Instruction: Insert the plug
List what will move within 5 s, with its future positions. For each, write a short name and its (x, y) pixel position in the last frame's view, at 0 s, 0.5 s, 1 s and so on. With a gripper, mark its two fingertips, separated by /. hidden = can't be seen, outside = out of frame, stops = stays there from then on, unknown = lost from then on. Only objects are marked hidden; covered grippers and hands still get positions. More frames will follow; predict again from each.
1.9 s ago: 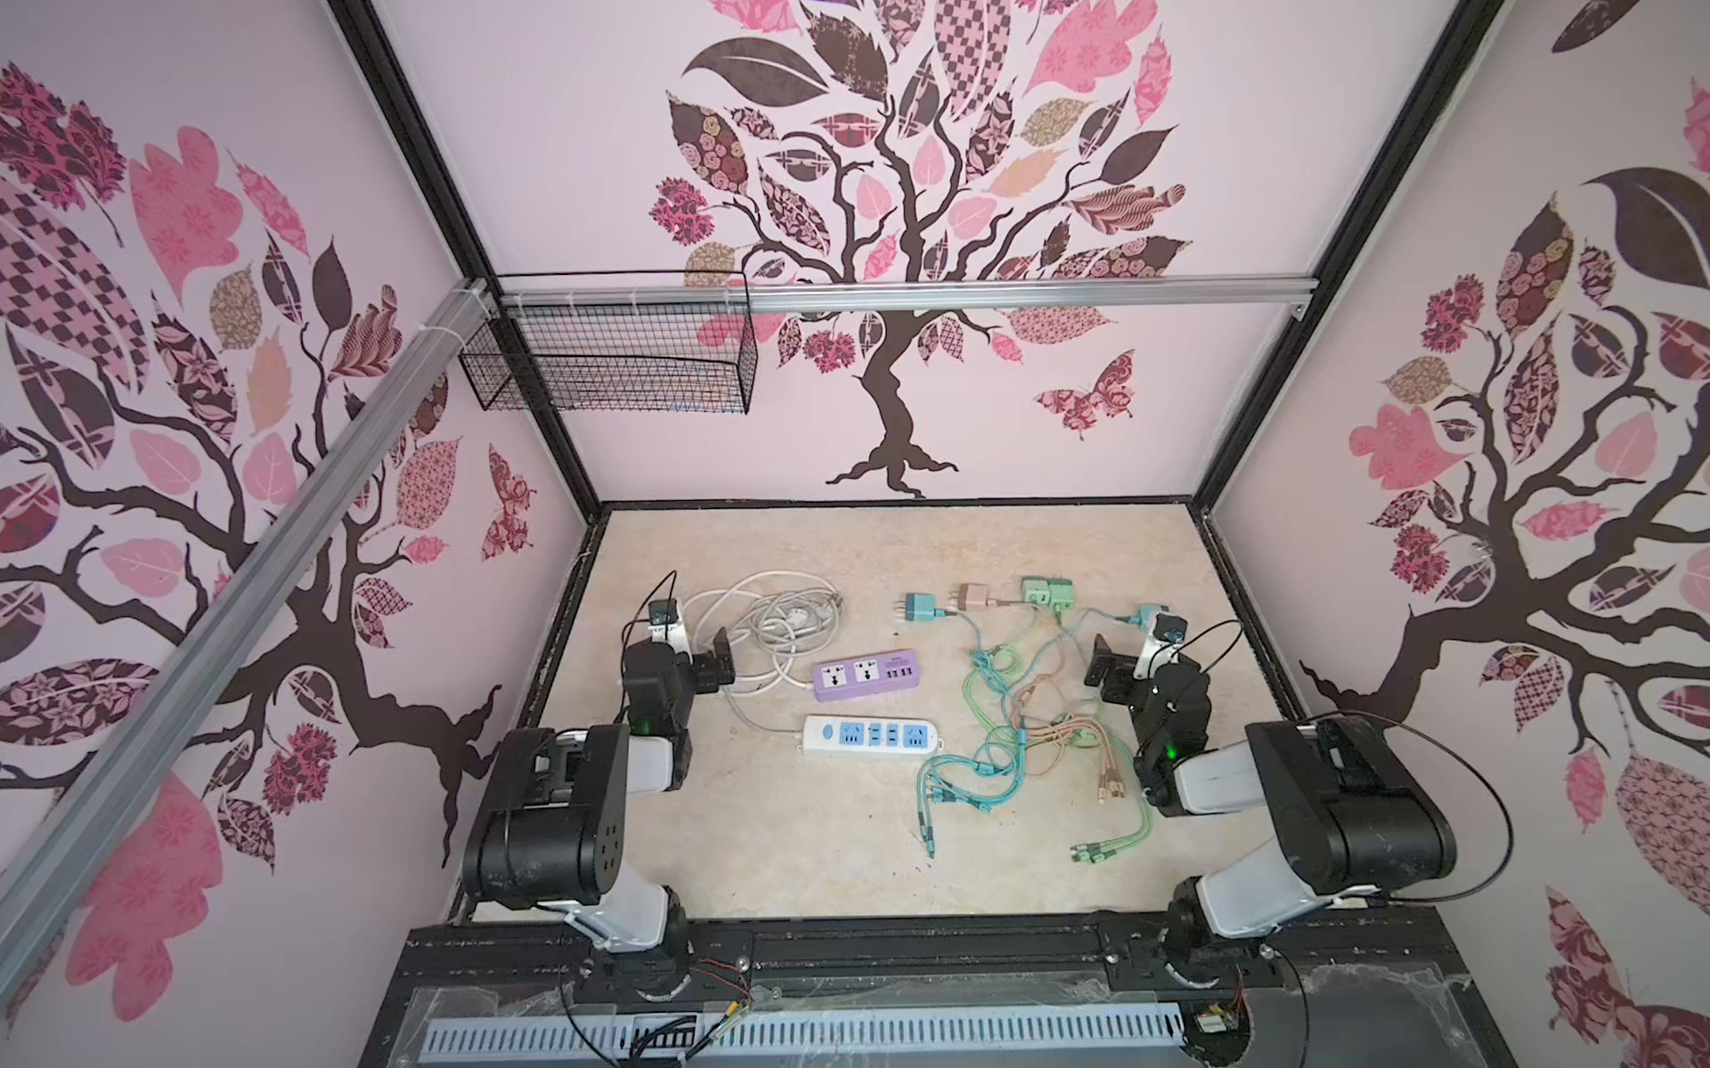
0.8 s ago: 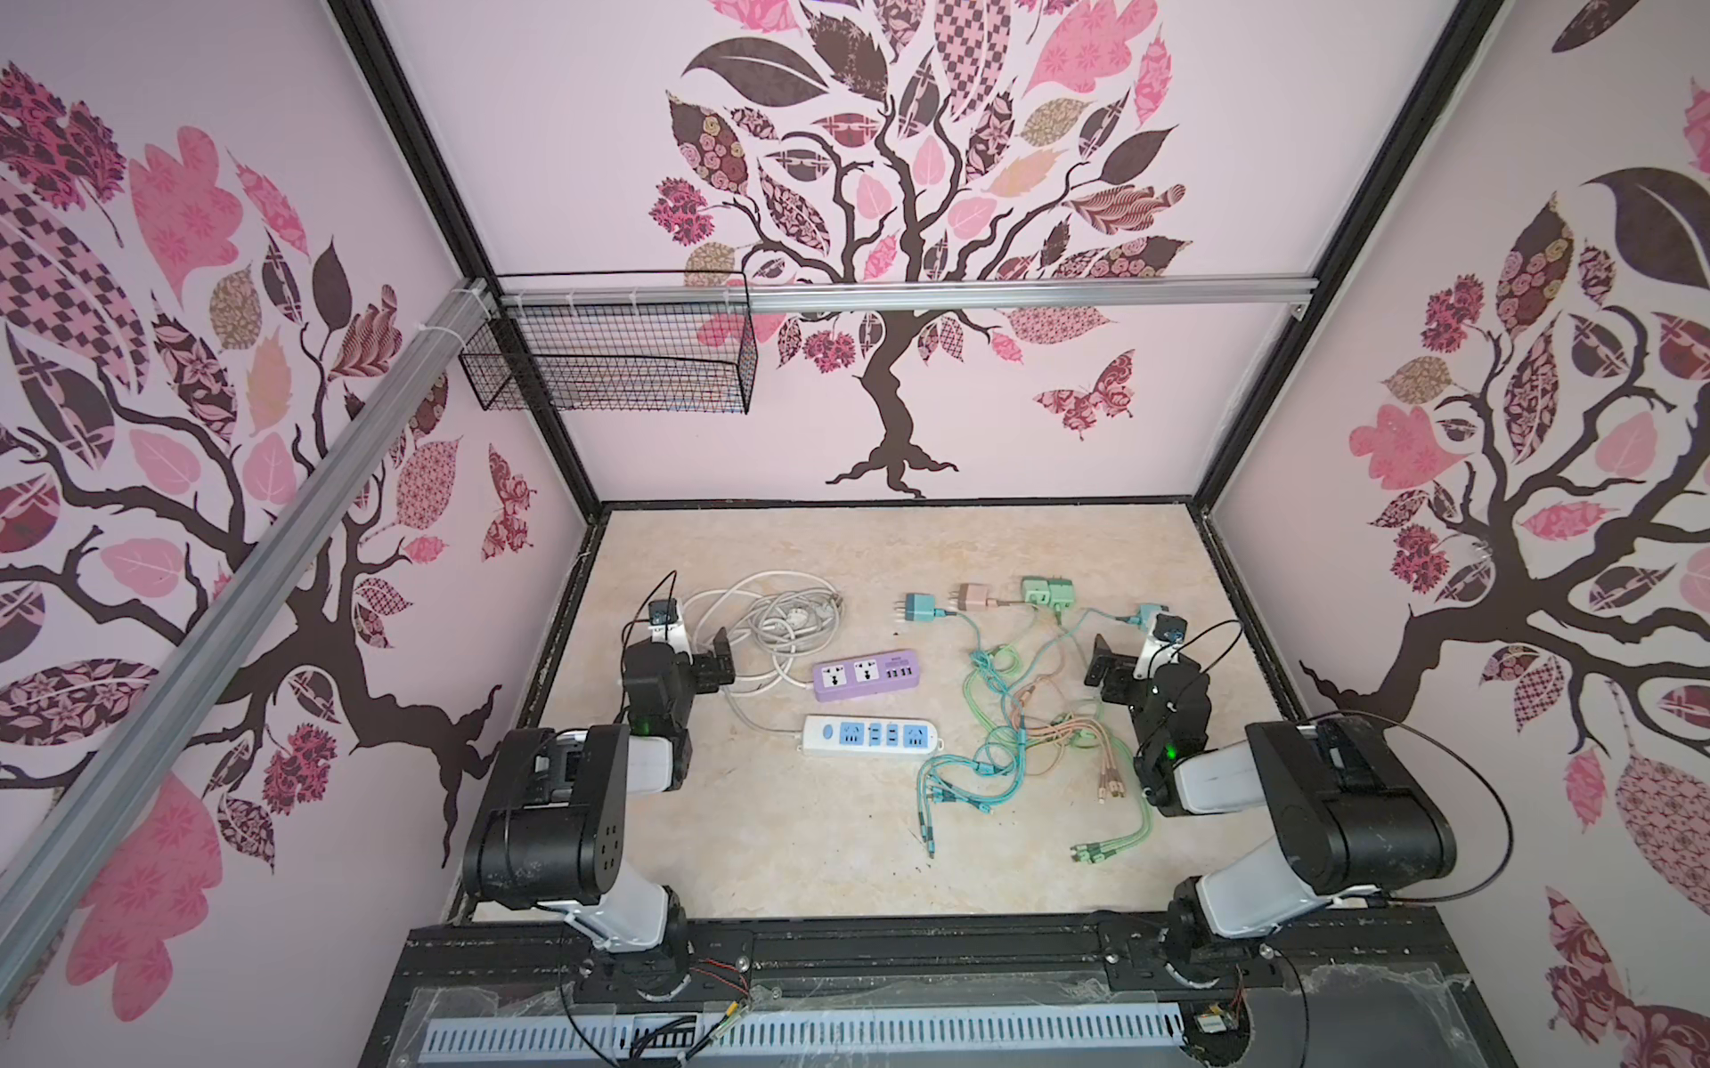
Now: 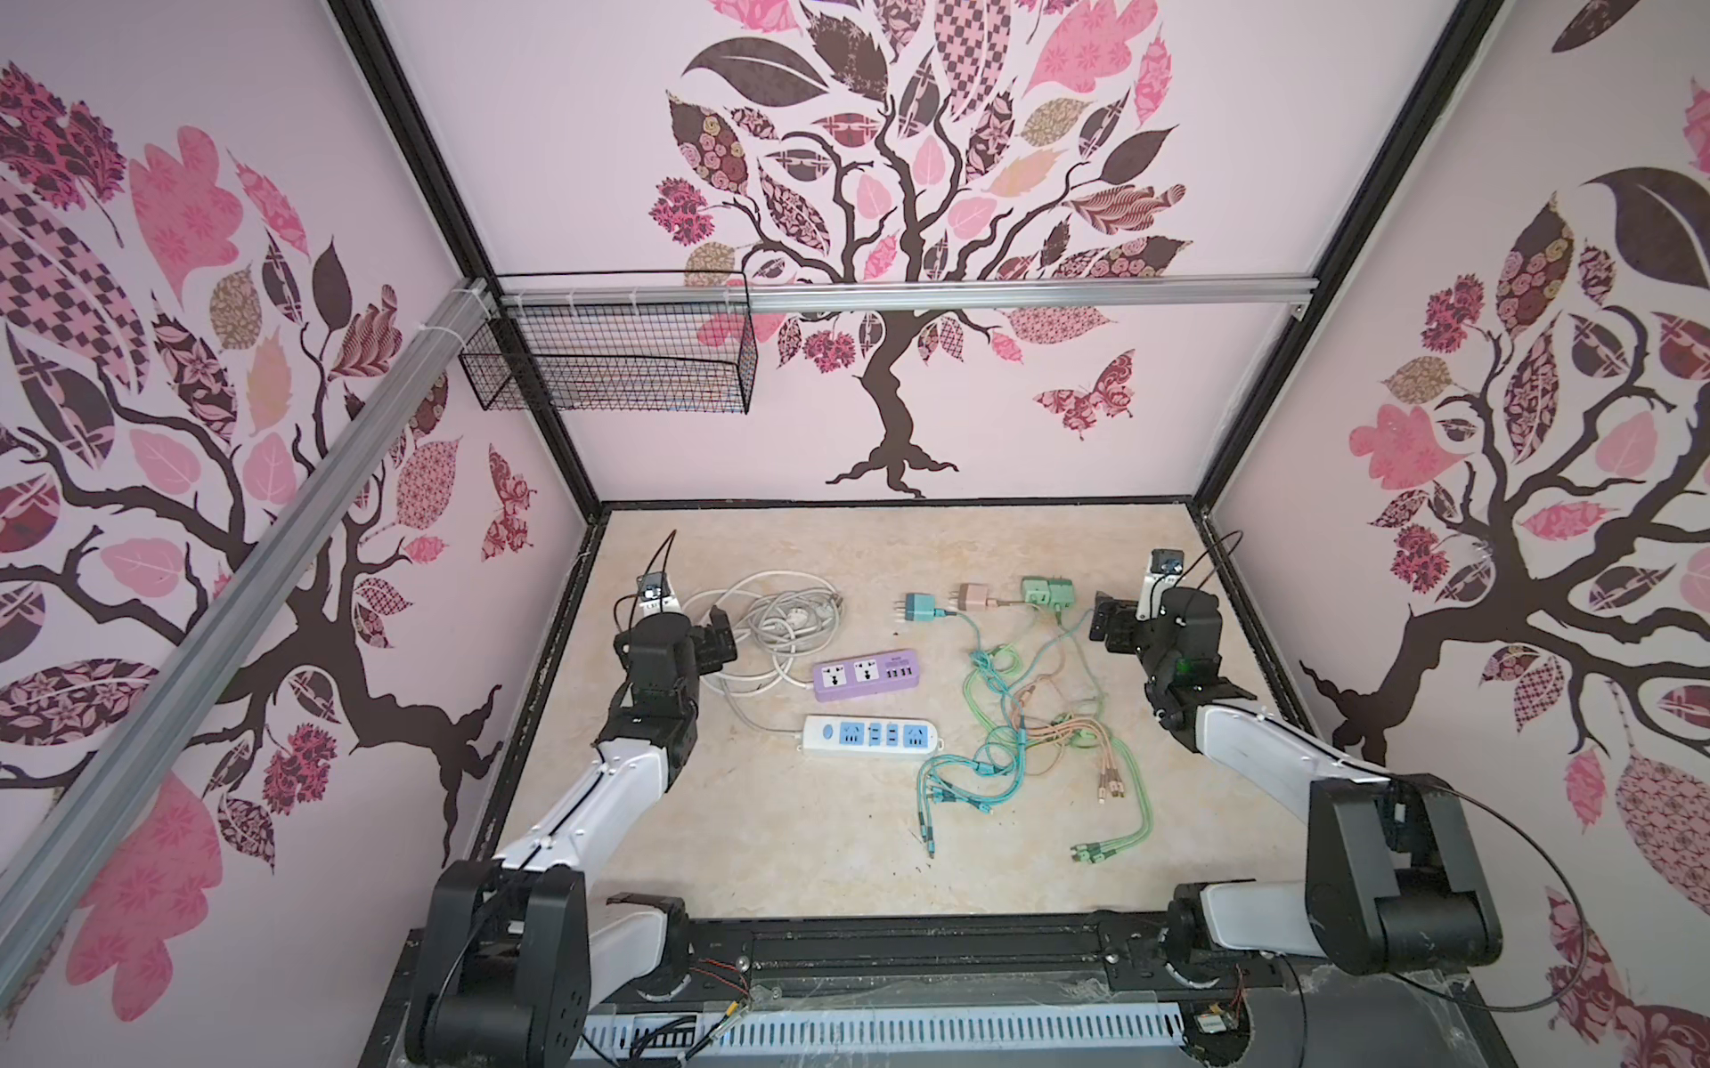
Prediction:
robot's left gripper: (646, 625)/(713, 609) (656, 628)/(724, 608) (676, 641)/(743, 626) (684, 645)/(750, 631) (687, 645)/(752, 632) (690, 642)/(755, 630) (693, 642)/(758, 630) (697, 642)/(761, 632) (700, 642)/(764, 633) stops
robot's right gripper: (1099, 595)/(1161, 599) (1112, 575)/(1170, 585) (1119, 597)/(1174, 617) (1143, 609)/(1184, 643) (1125, 601)/(1159, 637) (1126, 601)/(1157, 634) (1135, 600)/(1157, 631) (1143, 600)/(1158, 627) (1143, 600)/(1161, 620) (1142, 603)/(1164, 617) (1140, 580)/(1165, 589)

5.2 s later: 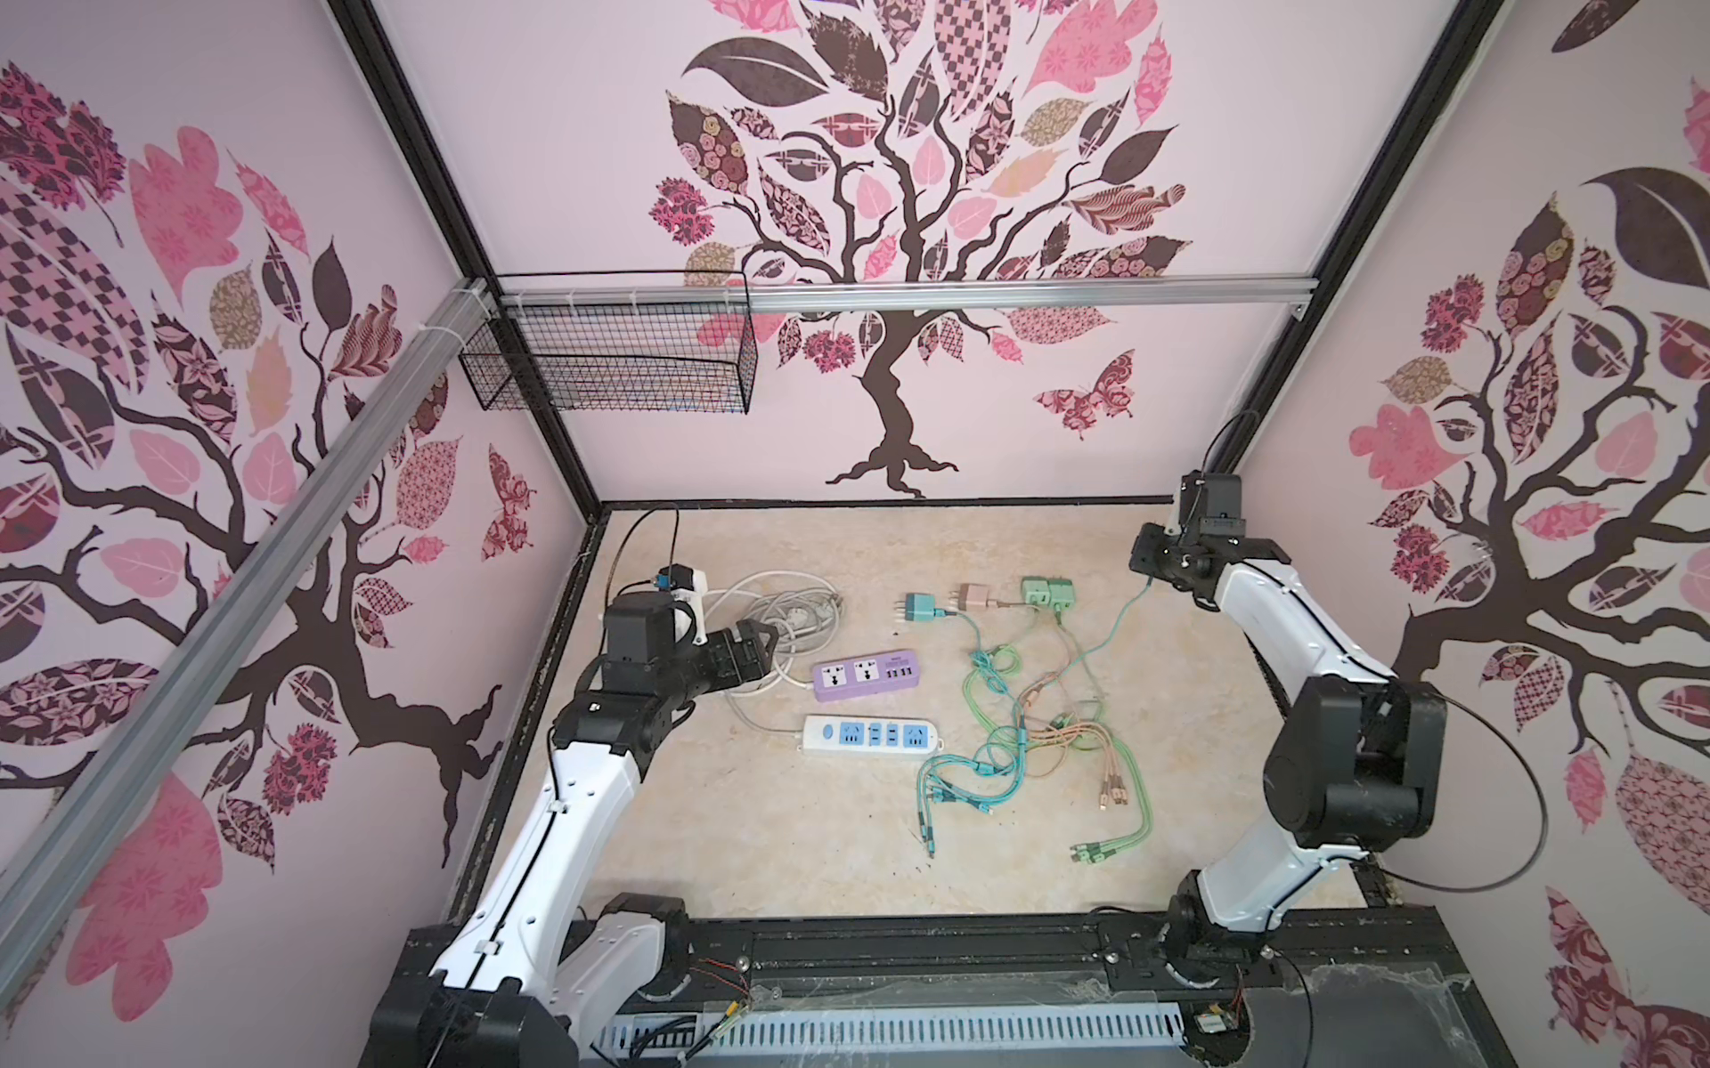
teal charger plug: hidden (1174, 458) (1207, 372) (1157, 413) (1067, 525) (990, 591) (962, 624) (956, 633) (954, 633) (955, 632) (959, 596)
robot's left gripper: (719, 646)/(775, 633) (740, 635)/(789, 619) (764, 633)/(810, 618) (841, 633)/(888, 631) (861, 601)/(903, 597) (886, 602)/(919, 598) (910, 623)/(938, 617) (926, 630)/(952, 626) (935, 621)/(954, 617) stops
robot's right gripper: (1137, 549)/(1163, 557) (1146, 477)/(1175, 482) (1182, 389)/(1214, 390) (1153, 413)/(1180, 406) (1062, 552)/(1079, 540) (984, 619)/(999, 602) (956, 645)/(971, 625) (953, 653)/(967, 631) (950, 655)/(964, 633) (951, 651)/(965, 629) (962, 651)/(989, 621)

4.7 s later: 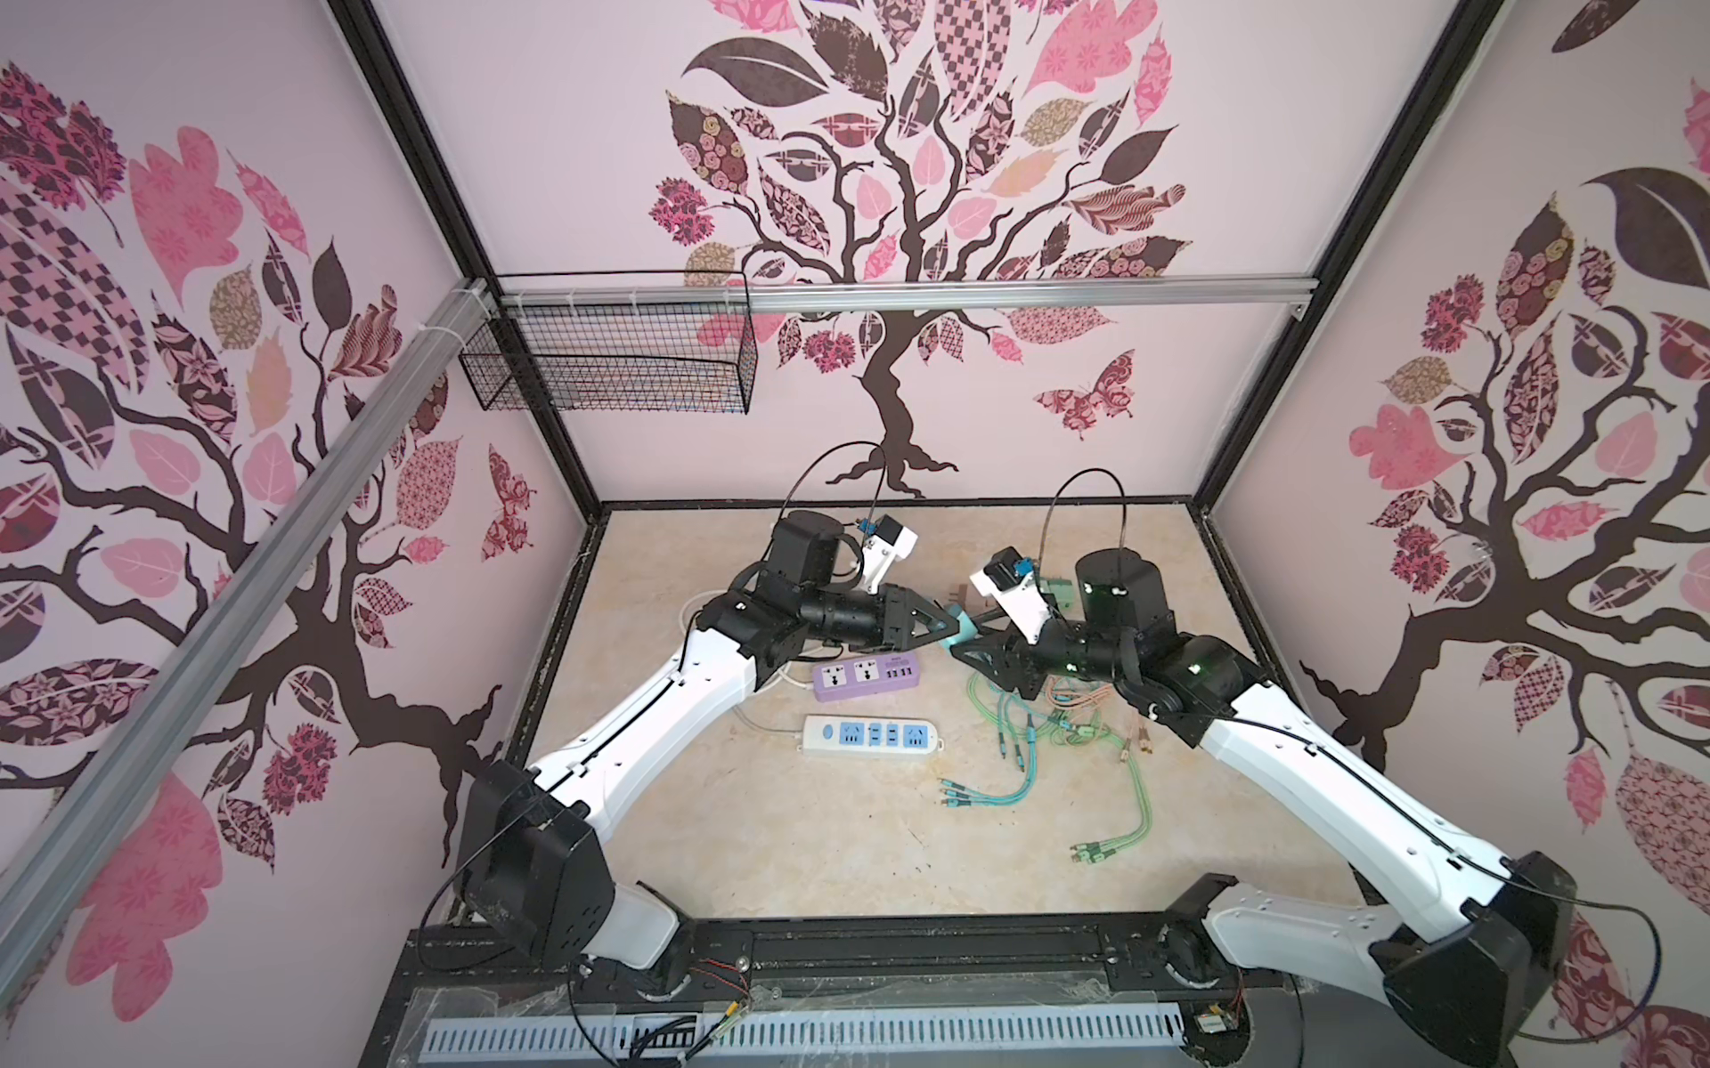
teal charger plug: (957, 630) (961, 574) (969, 523) (971, 509) (968, 509) (965, 508) (965, 496) (973, 430) (975, 348) (960, 333) (974, 359)
robot's left gripper: (943, 629)/(954, 627) (941, 586)/(953, 584) (951, 510)/(962, 508) (951, 512)/(962, 509) (949, 509)/(960, 508) (945, 507)/(956, 506) (945, 510)/(956, 510) (953, 430)/(965, 426) (960, 348)/(971, 342) (938, 343)/(948, 336) (952, 369)/(962, 361)
robot's right gripper: (952, 650)/(966, 627) (997, 644)/(1034, 616) (1093, 629)/(1124, 635) (1100, 672)/(1132, 690) (1108, 682)/(1138, 711) (1099, 696)/(1116, 731) (1106, 696)/(1111, 707) (1112, 701)/(1114, 703) (1108, 693)/(1109, 694) (1097, 665)/(1098, 666) (1073, 669)/(1074, 670)

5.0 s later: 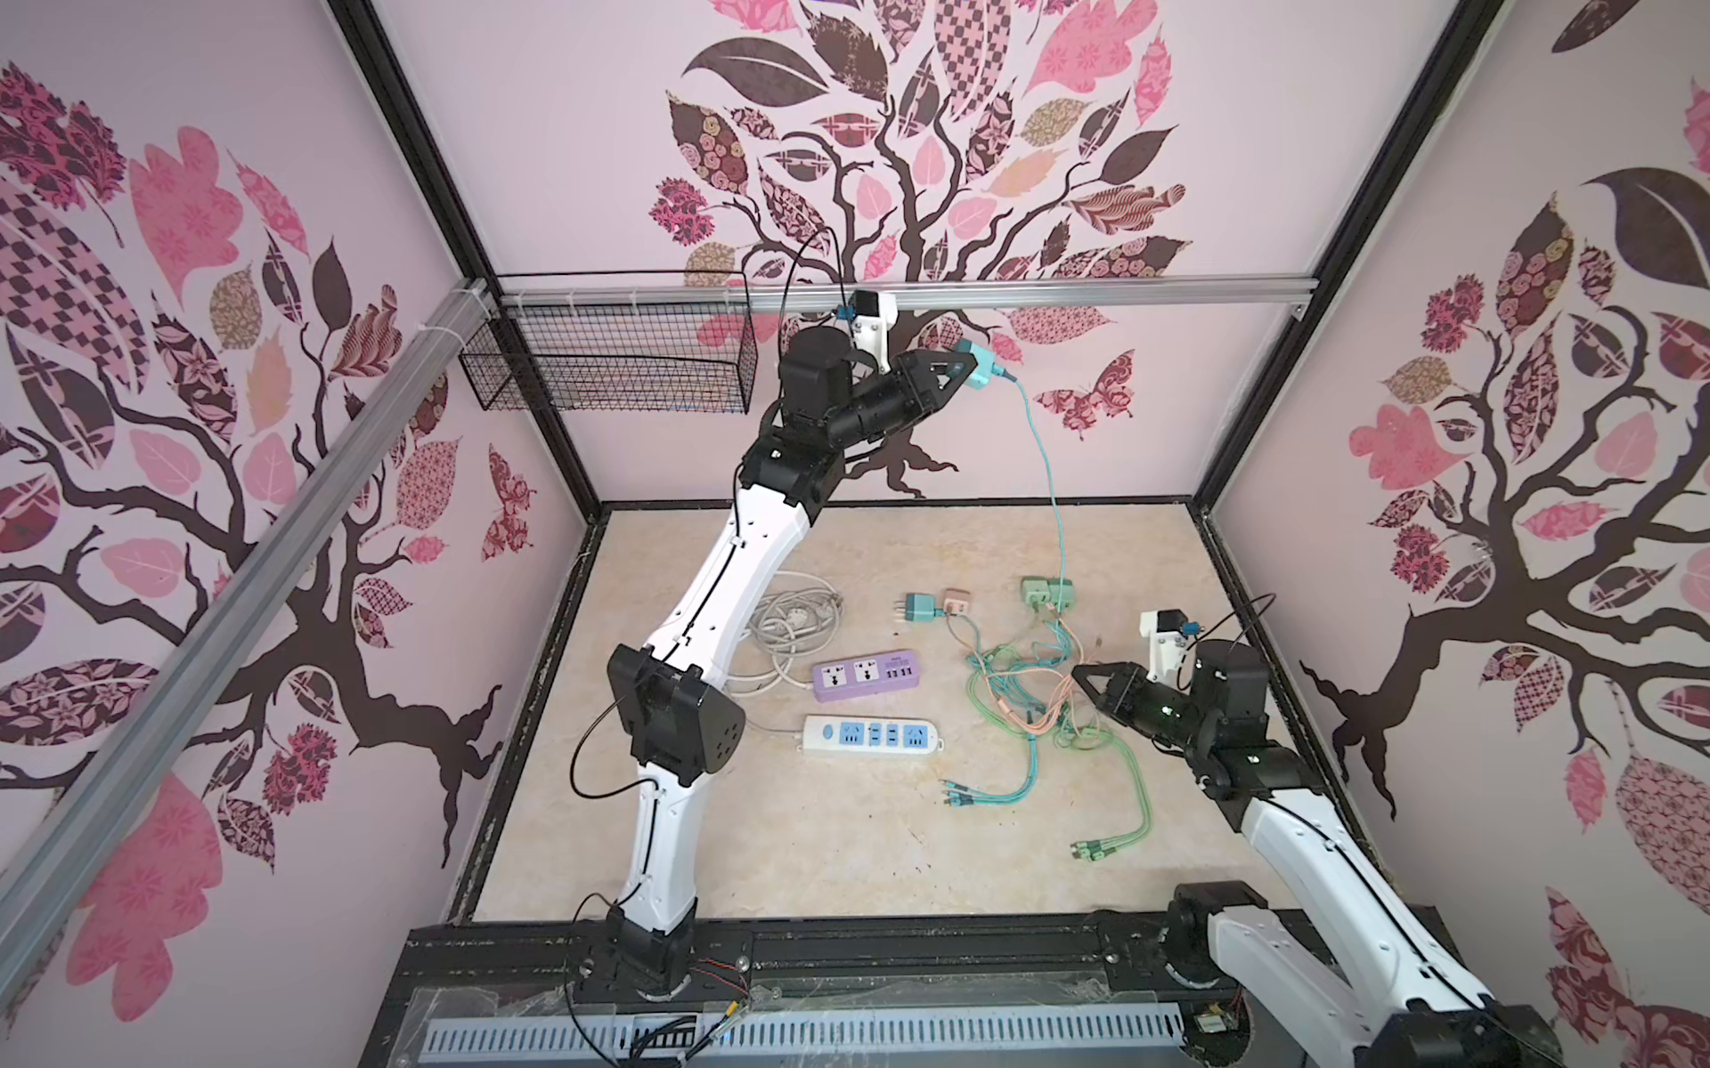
teal charger plug: (975, 360) (952, 302) (935, 259) (906, 257) (900, 397) (912, 556) (941, 597) (973, 597) (994, 599) stops
robot's left gripper: (951, 365)/(961, 357) (911, 288)/(919, 280) (912, 265)/(918, 257) (875, 244)/(880, 237) (888, 417)/(895, 413) (893, 560)/(904, 562) (926, 608)/(937, 609) (966, 598)/(972, 598) (985, 602)/(989, 605) (994, 609)/(999, 611) (997, 611)/(1002, 614)
robot's right gripper: (1074, 670)/(1076, 671) (1092, 679)/(1094, 681) (1103, 684)/(1105, 685) (1118, 686)/(1121, 689) (1114, 660)/(1138, 676) (1071, 608)/(1091, 618) (1017, 657)/(1017, 654) (1015, 637)/(1011, 632) (1013, 616)/(1009, 614) stops

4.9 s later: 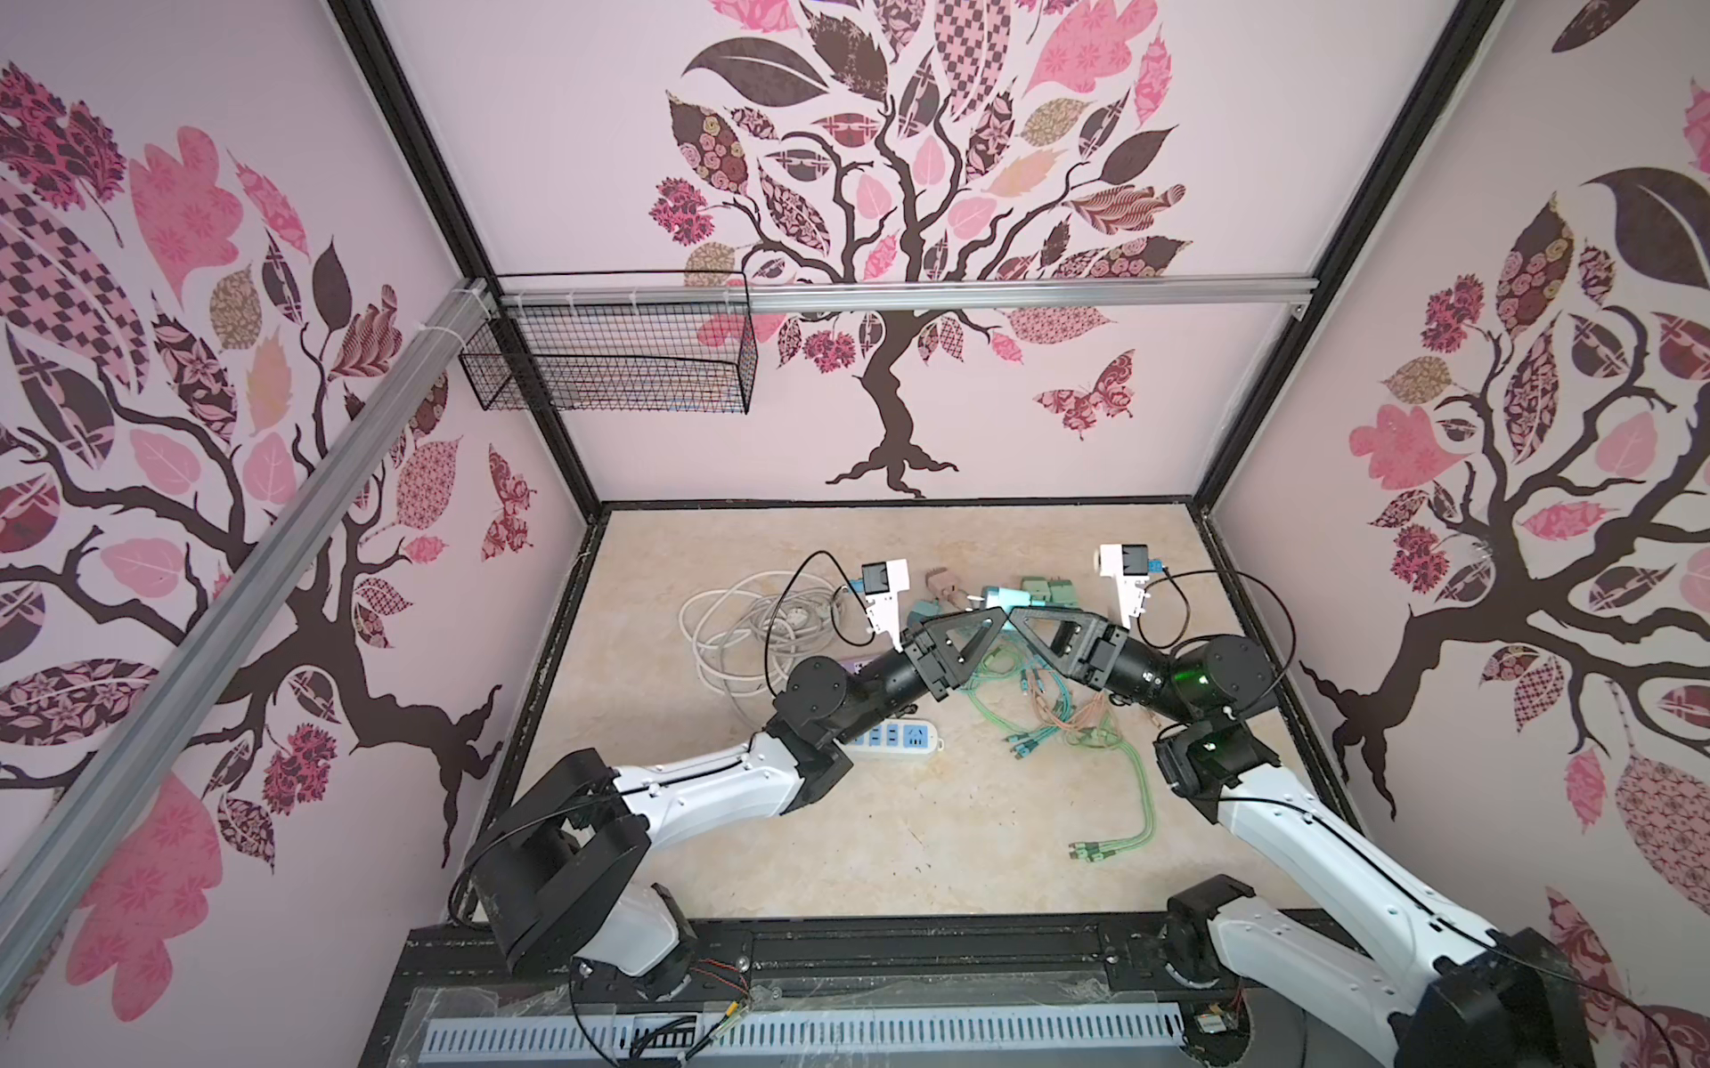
teal charger plug: (1005, 603) (1001, 595) (987, 575) (975, 495) (984, 412) (1018, 349) (1027, 370) (1033, 397) (1041, 409) stops
robot's left gripper: (997, 611)/(1001, 613) (999, 611)/(1002, 613) (926, 612)/(939, 617) (767, 657)/(795, 645) (759, 705)/(789, 687) (770, 710)/(801, 694) (882, 656)/(914, 650) (980, 633)/(1007, 621) (1002, 629)/(1024, 612) (1008, 627)/(1026, 609) (963, 612)/(989, 593)
robot's right gripper: (1011, 612)/(1006, 610) (1011, 610)/(1009, 608) (994, 578)/(998, 575) (958, 540)/(968, 536) (989, 379)/(1003, 369) (1014, 350)/(1030, 337) (1024, 386)/(1038, 370) (1031, 408)/(1045, 391) (1042, 421)/(1056, 402) stops

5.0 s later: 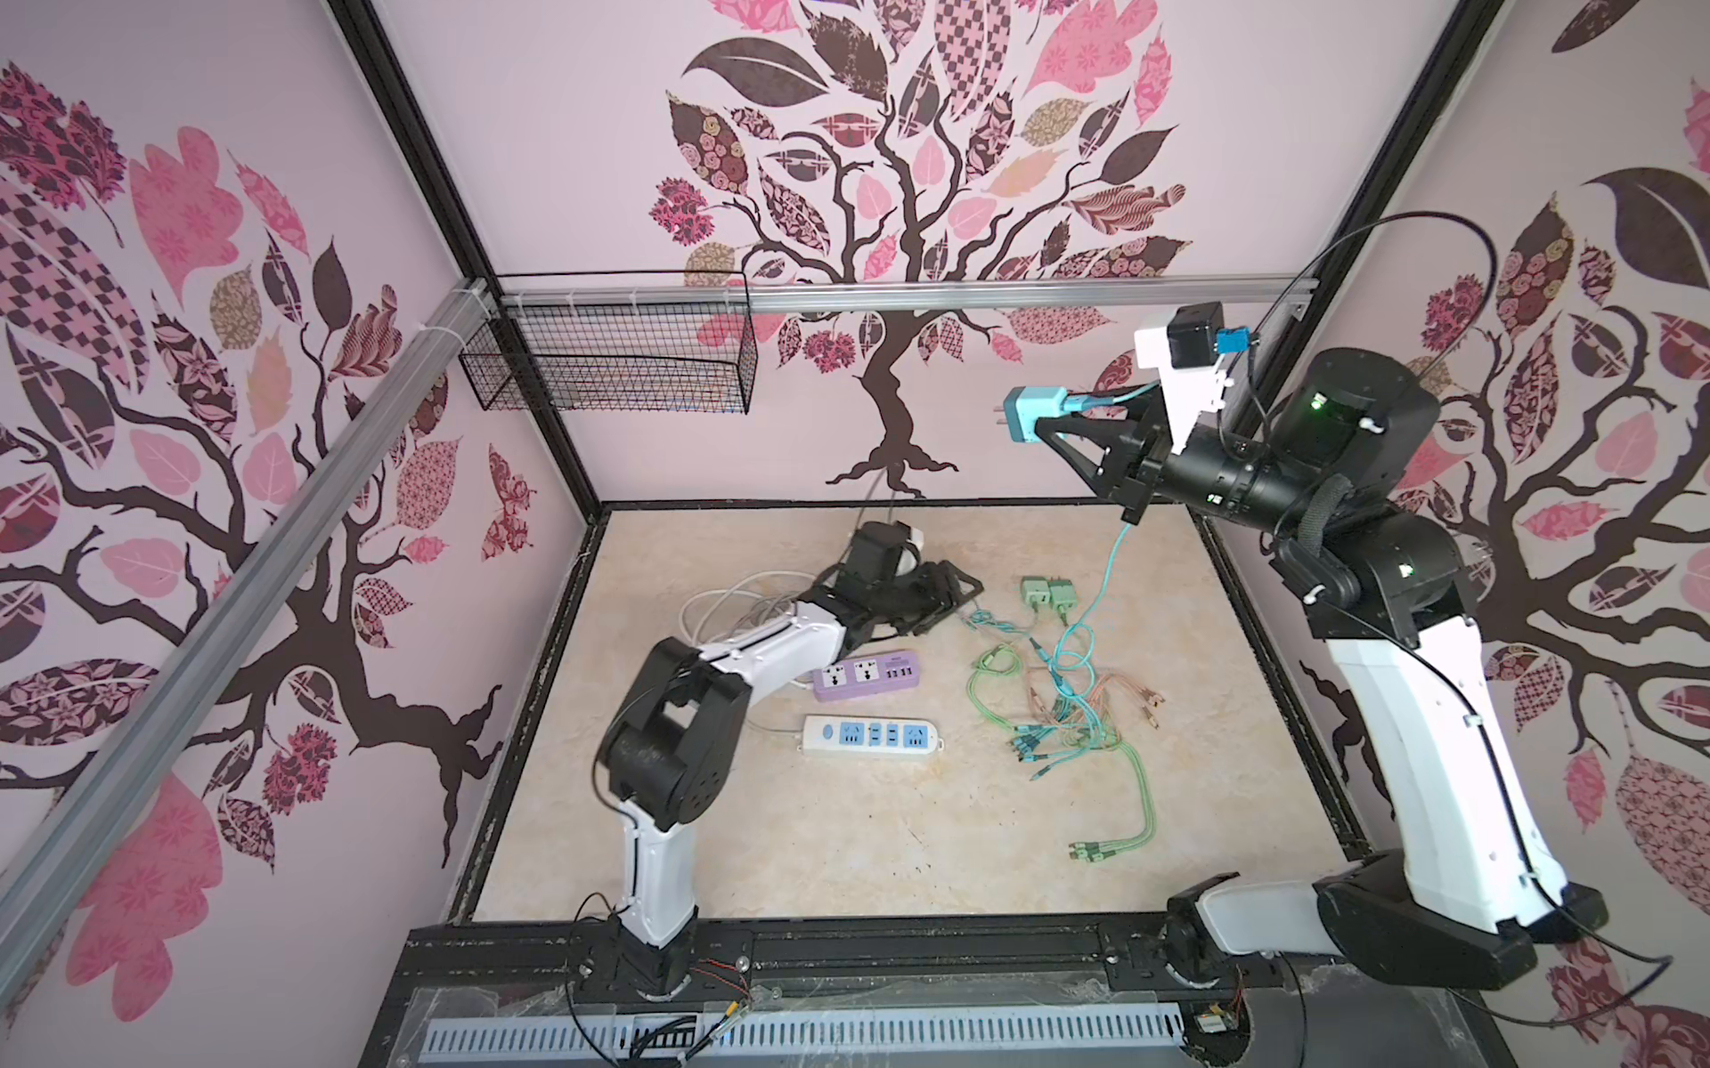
teal charger plug: (1037, 411) (903, 380) (810, 486) (852, 561) (841, 627) (839, 651) (837, 658) (832, 661) (826, 662) stops
robot's left gripper: (951, 603)/(976, 584) (732, 622)/(767, 599) (704, 670)/(743, 646) (741, 698)/(767, 680) (769, 708)/(790, 693) (783, 688)/(799, 676) (789, 684)/(798, 677) (788, 676)/(793, 672) (787, 674)/(790, 671) (776, 674)/(778, 672) (758, 666)/(771, 653)
robot's right gripper: (1036, 423)/(1049, 404) (912, 381)/(922, 368) (812, 485)/(819, 474) (849, 566)/(857, 553) (842, 637)/(847, 622) (844, 667)/(847, 651) (836, 663)/(837, 647) (832, 668)/(833, 652) (828, 671)/(828, 654) stops

